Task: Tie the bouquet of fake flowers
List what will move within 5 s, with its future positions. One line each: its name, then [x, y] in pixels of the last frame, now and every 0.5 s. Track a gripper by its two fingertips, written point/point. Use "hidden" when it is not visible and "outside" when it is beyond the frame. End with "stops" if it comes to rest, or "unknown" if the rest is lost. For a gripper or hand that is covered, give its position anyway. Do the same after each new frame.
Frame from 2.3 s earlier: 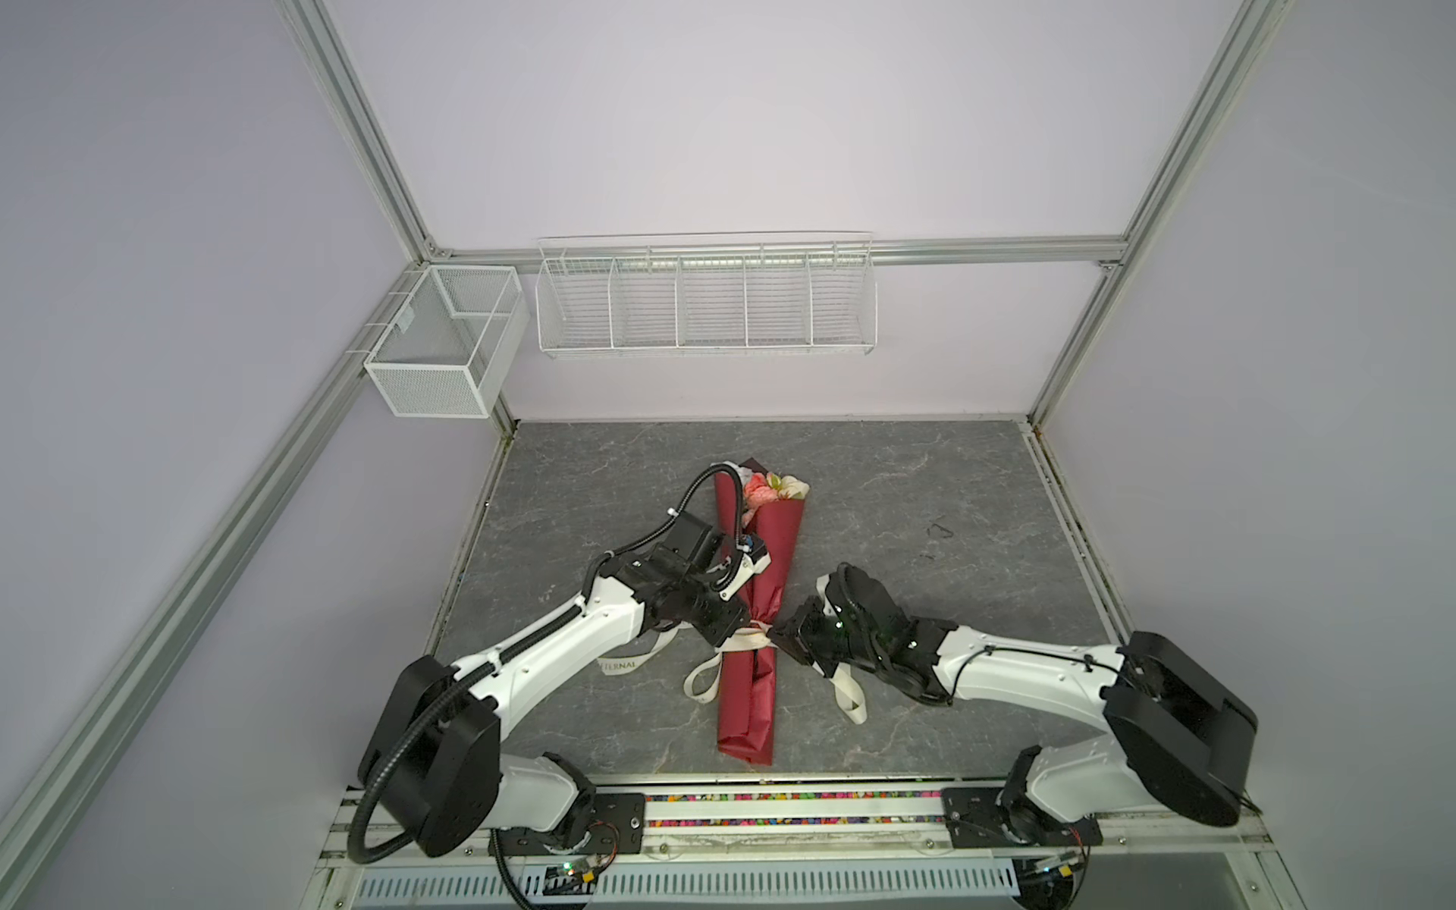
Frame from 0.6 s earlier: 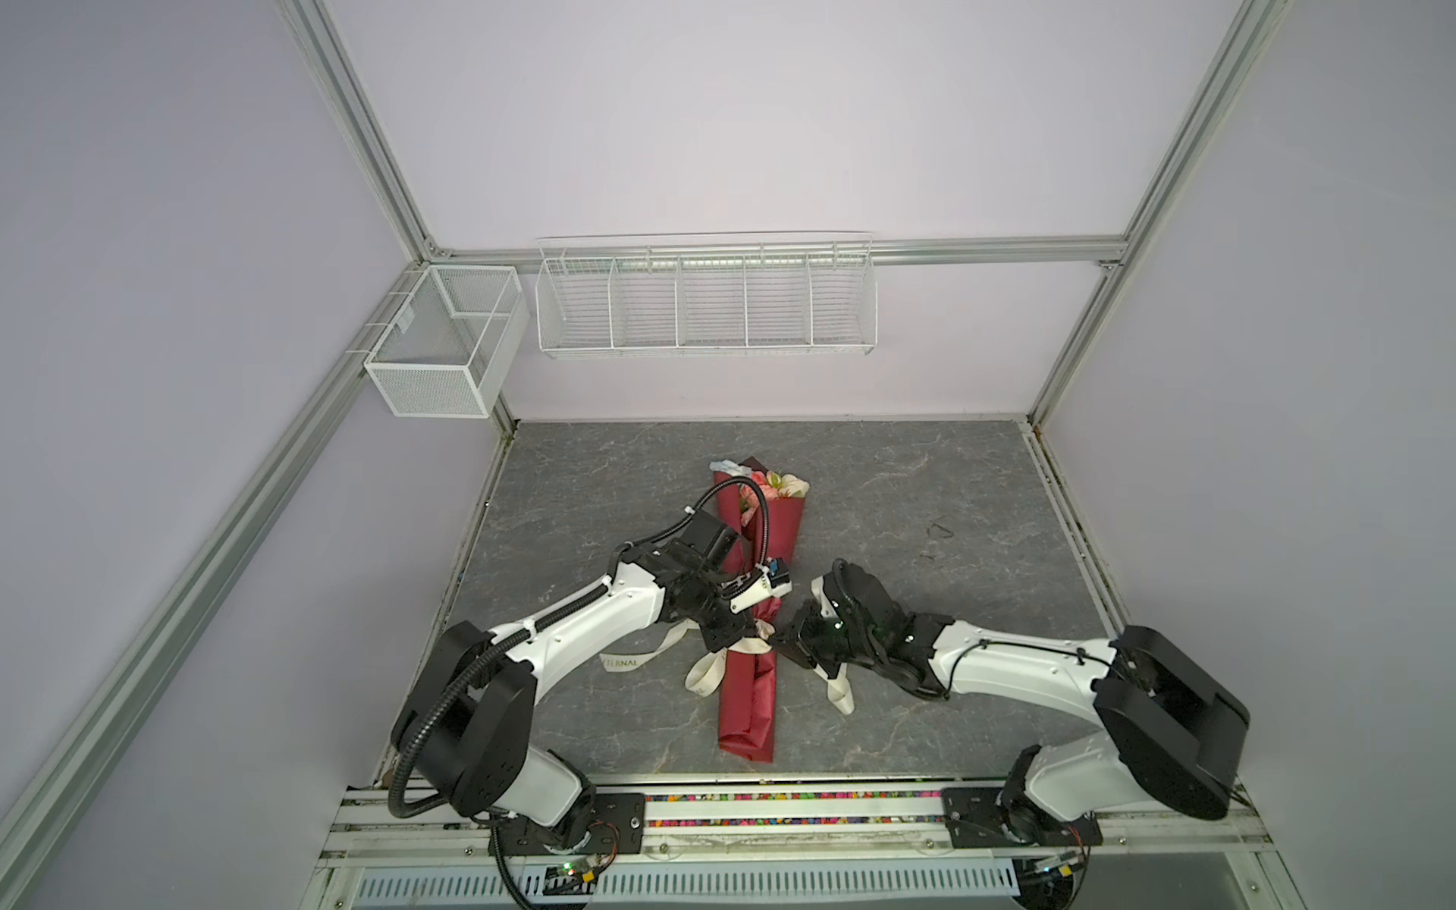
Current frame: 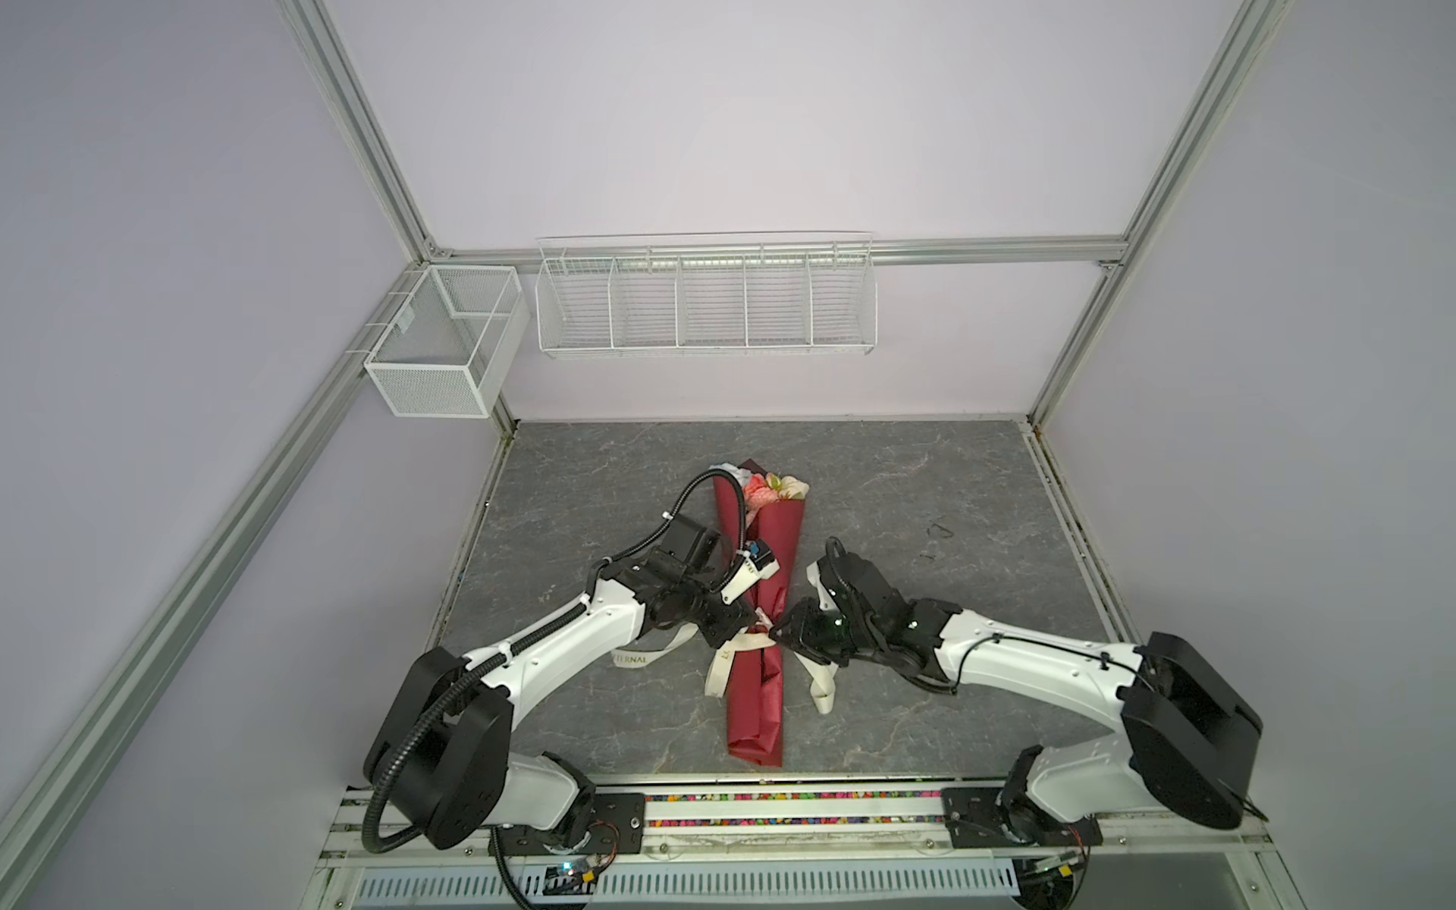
left gripper: [746, 632]/[758, 621] [750, 626]/[761, 615] [751, 626]/[762, 614] [751, 626]/[762, 614] [753, 637]/[763, 619] [737, 664]/[739, 646] [732, 663]/[734, 647] [713, 654]/[716, 640] stops
right gripper: [769, 635]/[776, 626] [784, 622]/[793, 609] [775, 620]/[784, 609] [769, 615]/[778, 604] [772, 604]/[781, 595] [779, 598]/[786, 589] [785, 596]/[792, 587] [806, 598]/[813, 589] [842, 611]/[846, 602] [850, 633]/[853, 620] [821, 620]/[825, 606]

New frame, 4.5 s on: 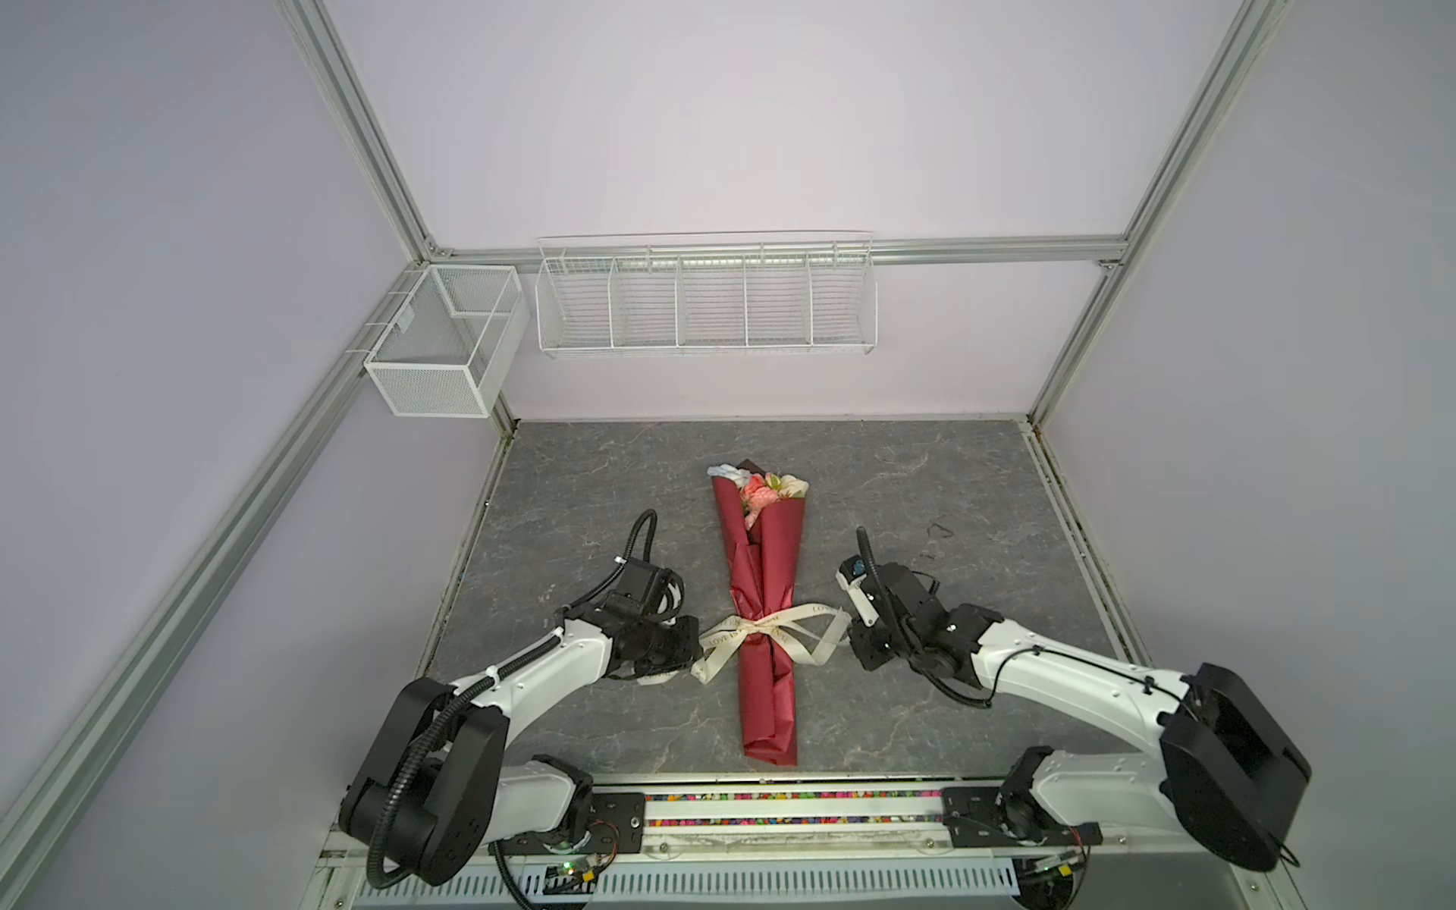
left gripper: [698, 653]/[701, 639] [705, 648]/[707, 635] [705, 648]/[707, 634] [705, 648]/[707, 632] [703, 646]/[705, 635] [698, 644]/[701, 635] [698, 639]/[700, 629] [697, 633]/[699, 624] [695, 629]/[698, 620] stops
right gripper: [851, 635]/[853, 621] [819, 619]/[824, 605] [808, 618]/[812, 604] [796, 617]/[801, 603] [810, 607]/[812, 596] [826, 607]/[828, 596] [839, 604]/[842, 592] [852, 600]/[856, 587] [863, 598]/[868, 585] [870, 597]/[876, 585] [877, 596]/[883, 585]

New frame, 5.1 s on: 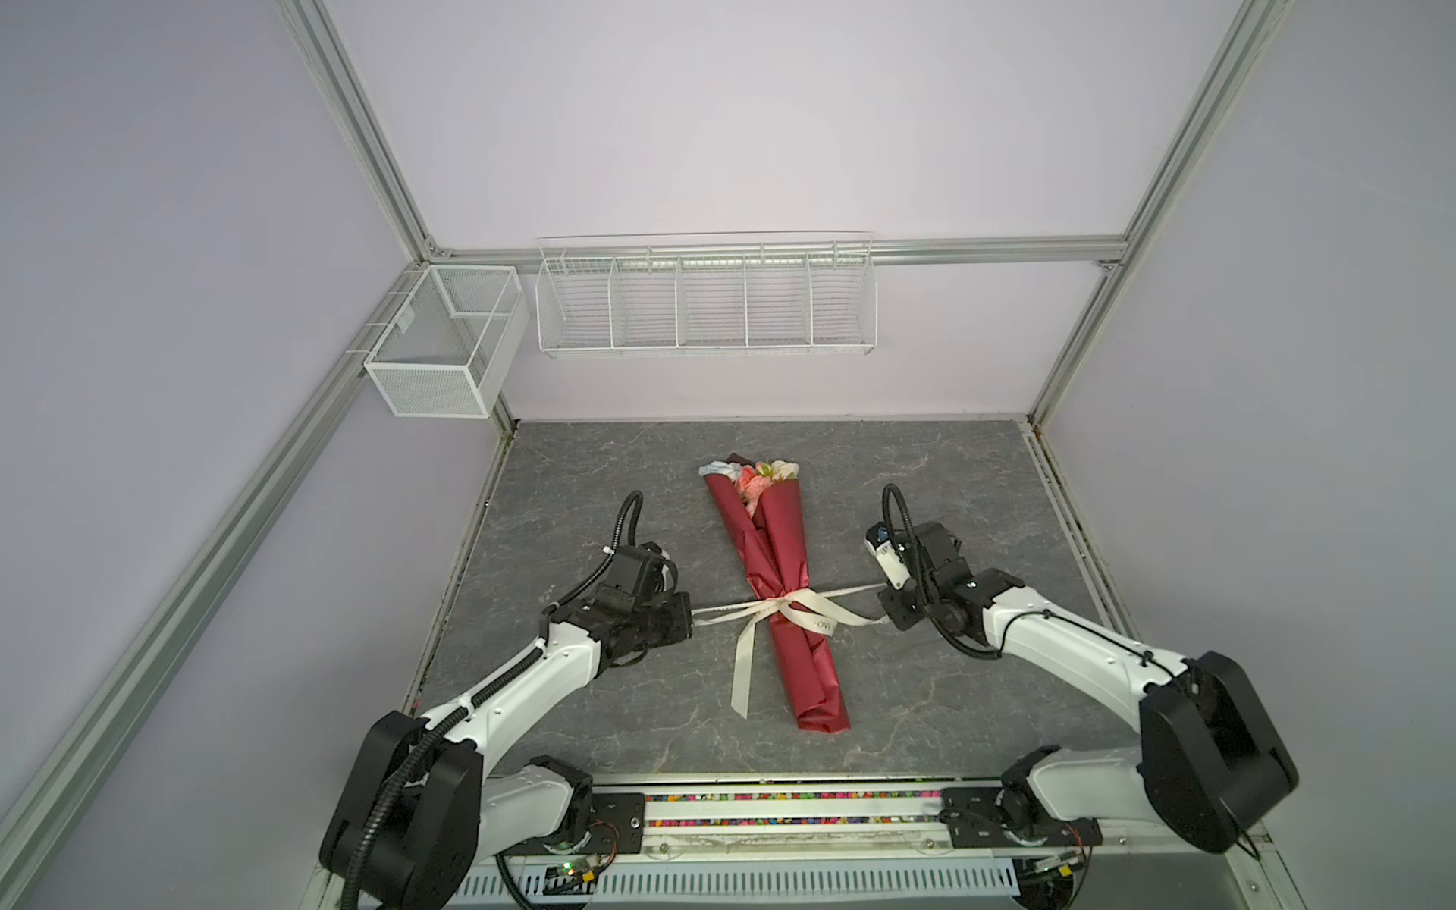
cream ribbon: [785, 617] [811, 615] [833, 614] [833, 615] [815, 613] [771, 596] stops
left gripper: [692, 621]/[694, 612] [673, 627]/[671, 611] [663, 631]/[658, 609] [686, 620]/[680, 605] [695, 602]/[693, 591] [714, 589]/[710, 576] [685, 578]/[684, 557] [633, 581]/[626, 548] [626, 592]/[618, 557] [621, 579]/[612, 545] [619, 570]/[608, 534]
right gripper: [878, 596]/[885, 585] [893, 600]/[900, 585] [905, 600]/[910, 581] [897, 603]/[895, 581] [852, 658]/[861, 644] [787, 648]/[796, 632] [844, 616]/[849, 587] [921, 593]/[924, 558] [929, 595]/[928, 559] [940, 585]/[942, 549] [944, 582]/[946, 546]

